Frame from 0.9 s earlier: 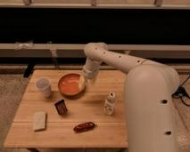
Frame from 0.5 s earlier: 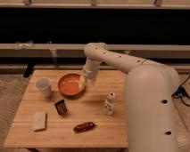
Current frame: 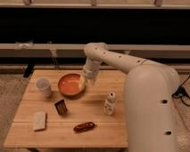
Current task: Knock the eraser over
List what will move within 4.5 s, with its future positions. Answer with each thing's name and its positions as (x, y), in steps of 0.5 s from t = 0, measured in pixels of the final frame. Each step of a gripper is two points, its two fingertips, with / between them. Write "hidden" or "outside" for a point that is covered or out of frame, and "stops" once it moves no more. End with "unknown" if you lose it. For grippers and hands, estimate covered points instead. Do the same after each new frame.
black rectangular eraser: (61, 108) (61, 108) (61, 108) (61, 108) (61, 108) (61, 108) (61, 108) (61, 108) (68, 122) (68, 122)
robot's right gripper: (79, 91)/(91, 86) (79, 91)/(91, 86) (79, 91)/(91, 86) (77, 91)/(89, 85) (67, 90)/(79, 82) (58, 95)/(71, 86) (54, 102)/(66, 90) (58, 106)/(70, 94) (66, 108)/(79, 98) (69, 107)/(81, 97)

